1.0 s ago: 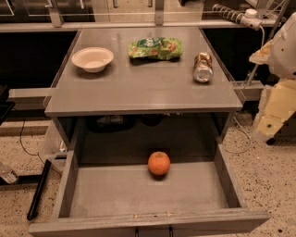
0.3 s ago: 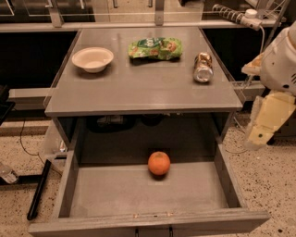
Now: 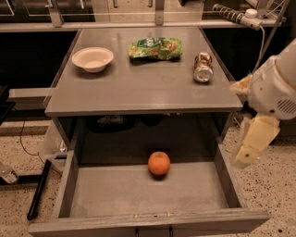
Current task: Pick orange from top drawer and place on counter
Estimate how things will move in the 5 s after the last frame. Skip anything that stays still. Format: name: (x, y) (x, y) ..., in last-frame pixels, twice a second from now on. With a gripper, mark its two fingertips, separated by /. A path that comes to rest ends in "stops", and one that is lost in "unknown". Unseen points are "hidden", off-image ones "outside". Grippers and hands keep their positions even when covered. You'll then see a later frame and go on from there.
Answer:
robot gripper: (230, 87)/(238, 165) (215, 110)/(217, 187) (203, 120)/(198, 192) (199, 121)/(194, 191) (190, 125)/(184, 188) (182, 126)/(174, 184) (175, 131)/(166, 186) (171, 136)/(162, 187) (166, 140)/(158, 189) (161, 147)/(155, 180) (160, 150)/(154, 175)

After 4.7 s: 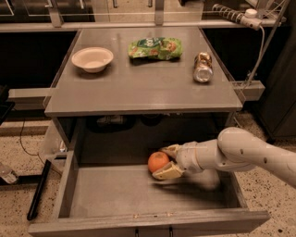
orange fruit: (159, 163) (159, 163) (158, 160) (157, 151) (160, 122) (162, 97) (161, 93) (160, 69) (157, 64) (153, 66) (152, 67)
robot gripper: (160, 149)/(154, 175) (159, 150)/(154, 174) (158, 146)/(153, 172) (157, 137)/(152, 163) (158, 106)/(154, 136) (160, 80)/(156, 112) (159, 76)/(155, 107) (160, 53)/(154, 82) (159, 50)/(149, 75) (156, 53)/(144, 75) (155, 55)/(143, 75)

